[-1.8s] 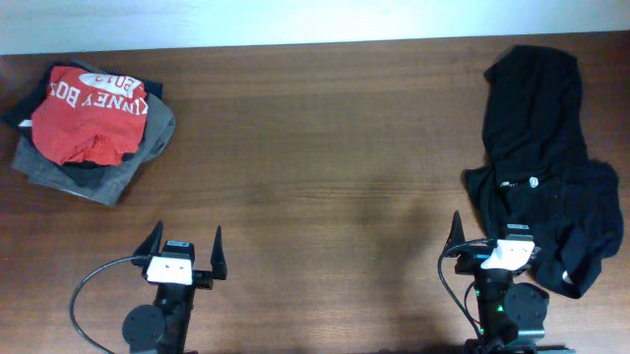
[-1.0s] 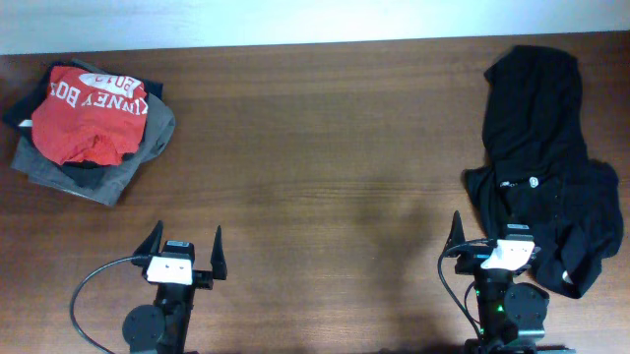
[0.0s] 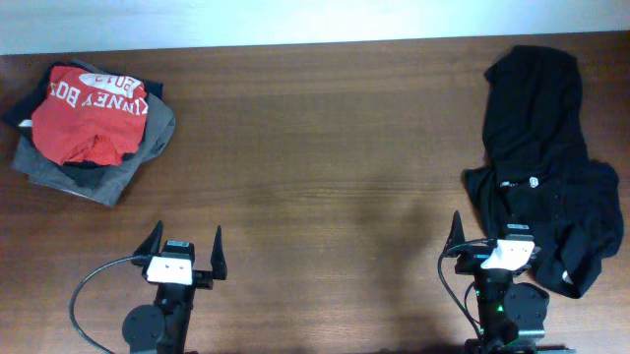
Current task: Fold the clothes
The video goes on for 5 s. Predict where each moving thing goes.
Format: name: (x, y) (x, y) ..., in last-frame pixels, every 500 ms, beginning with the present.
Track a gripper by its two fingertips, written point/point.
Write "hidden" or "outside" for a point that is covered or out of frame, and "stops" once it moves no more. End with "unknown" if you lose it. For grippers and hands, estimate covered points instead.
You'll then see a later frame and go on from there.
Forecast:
black t-shirt: (543, 173) (543, 173) (543, 173) (543, 173) (543, 173) (543, 173) (543, 173) (543, 173) (537, 172) (530, 171) (509, 171)
robot's left gripper: (163, 223)/(217, 227) (163, 223)/(217, 227) (163, 223)/(217, 227) (164, 223)/(218, 227) (166, 218)/(220, 225) (158, 181)/(214, 190) (183, 138)/(231, 144) (237, 124)/(279, 141) (241, 125)/(283, 142) (245, 124)/(282, 137) (234, 112)/(256, 117)
robot's right gripper: (458, 212)/(510, 216) (458, 212)/(510, 216) (458, 212)/(510, 216) (455, 211)/(508, 213) (449, 208)/(503, 203) (461, 177)/(520, 171) (452, 136)/(507, 128) (471, 156)/(514, 168) (467, 176)/(501, 191) (474, 183)/(480, 186) (406, 164)/(406, 164)

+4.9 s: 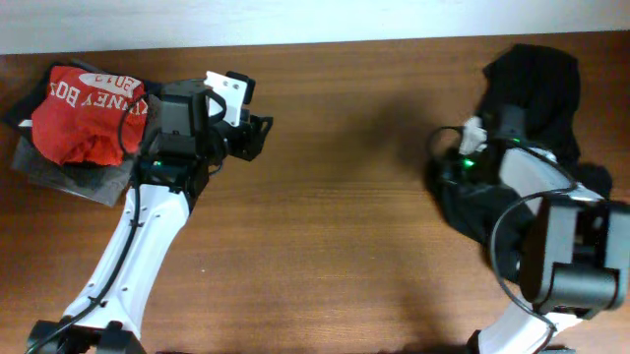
black t-shirt: (524, 170) (448, 173) (373, 177) (343, 178) (343, 178) (343, 178) (343, 178) (342, 178) (339, 176) (331, 165) (329, 163)
robot's left gripper: (246, 114)/(267, 120) (174, 116)/(197, 115) (166, 117)/(190, 116) (233, 117)/(259, 122) (367, 144)/(387, 159) (426, 192)/(442, 215) (427, 209)/(436, 226) (419, 204)/(420, 204) (402, 200)/(402, 200) (362, 131)/(362, 131) (346, 120)/(346, 120)
robot's right gripper: (433, 172)/(434, 173) (290, 161)/(291, 161) (302, 155)/(329, 150) (408, 142)/(436, 145) (447, 144)/(474, 151) (480, 139)/(506, 150) (480, 135)/(506, 146) (480, 135)/(506, 146) (480, 135)/(506, 146) (473, 136)/(495, 145) (476, 134)/(499, 143)

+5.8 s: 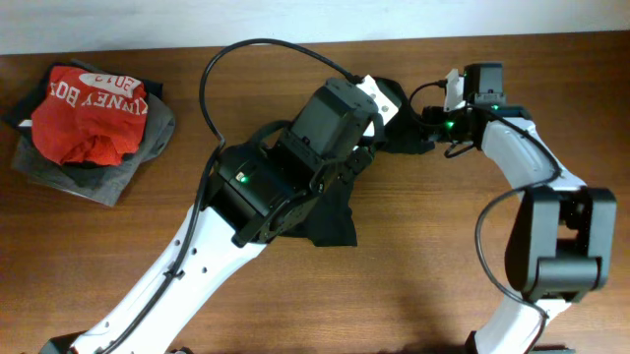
black t-shirt: (328, 164) (329, 164) (329, 163) (333, 165) (337, 175) (343, 193) (359, 224) (381, 178) (385, 170) stops
robot's left gripper: (344, 124)/(344, 124) (344, 124)/(344, 124) (343, 124)/(343, 124) (309, 100)/(309, 100) (224, 70)/(224, 70) (131, 124)/(131, 124) (236, 89)/(236, 89) (274, 82)/(274, 82) (289, 82)/(289, 82) stops
robot's right gripper: (419, 127)/(442, 129) (417, 143)/(439, 145) (422, 142)/(423, 142) (478, 118)/(478, 118) (590, 100)/(591, 101) (614, 181)/(614, 181) (577, 175)/(577, 175) (513, 142)/(514, 142) (483, 102)/(483, 102) (457, 99)/(483, 105) (444, 126)/(462, 130)

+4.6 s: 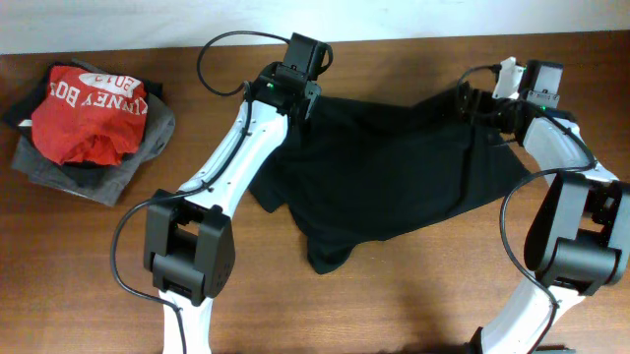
robot's right gripper: (456, 105)/(480, 111) (445, 135)/(463, 139) (466, 143)/(482, 148) (464, 137)/(478, 141) (464, 136)/(476, 140) (460, 134)/(473, 138) (443, 139)/(454, 142) (451, 145)/(463, 148) (456, 143)/(472, 146) (458, 129)/(478, 134) (460, 121)/(475, 124)

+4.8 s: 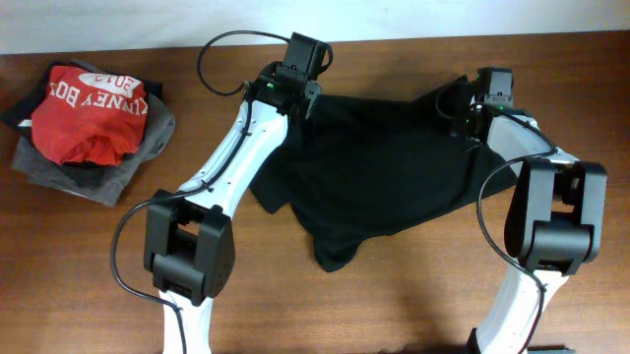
black t-shirt: (384, 164) (384, 164) (384, 164) (362, 153) (339, 143) (327, 211) (341, 220) (354, 190) (354, 177) (350, 167) (348, 163)
robot's left gripper: (287, 84)/(287, 84) (287, 84)/(287, 84) (283, 83)/(283, 83) (265, 69)/(265, 69) (188, 49)/(188, 49) (103, 112)/(103, 112) (201, 93)/(201, 93) (266, 81)/(266, 81) (278, 44)/(278, 44) (237, 64)/(280, 77) (229, 81)/(277, 96)
robot's right gripper: (460, 121)/(477, 125) (459, 119)/(473, 123) (465, 127)/(465, 127) (516, 81)/(516, 82) (567, 110)/(568, 110) (607, 206)/(608, 206) (553, 154)/(554, 155) (490, 117)/(491, 117) (475, 85)/(476, 85) (466, 91)/(481, 94) (447, 118)/(483, 127)

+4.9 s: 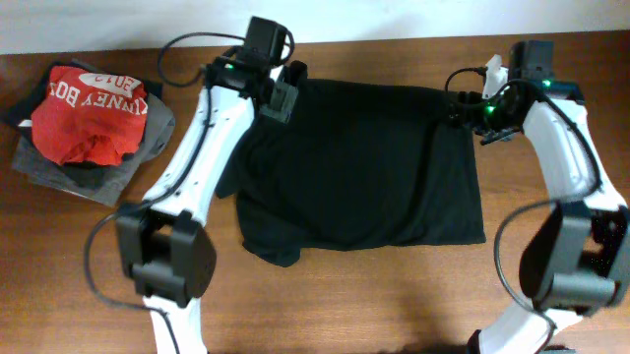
robot's left gripper: (234, 86)/(279, 103) (199, 112)/(256, 121) (209, 179)/(264, 184) (234, 243)/(267, 243) (246, 256)/(267, 255) (237, 253)/(237, 253) (223, 240)/(224, 240) (222, 241)/(244, 240) (245, 265)/(257, 264) (241, 257)/(260, 256) (244, 243)/(263, 242)
robot's right gripper: (446, 118)/(476, 126) (470, 146)/(520, 156) (472, 182)/(527, 193) (459, 191)/(507, 201) (459, 190)/(507, 198) (459, 191)/(506, 199) (452, 211)/(496, 221) (450, 217)/(489, 229) (448, 219)/(485, 232) (448, 213)/(485, 225) (449, 210)/(485, 222)

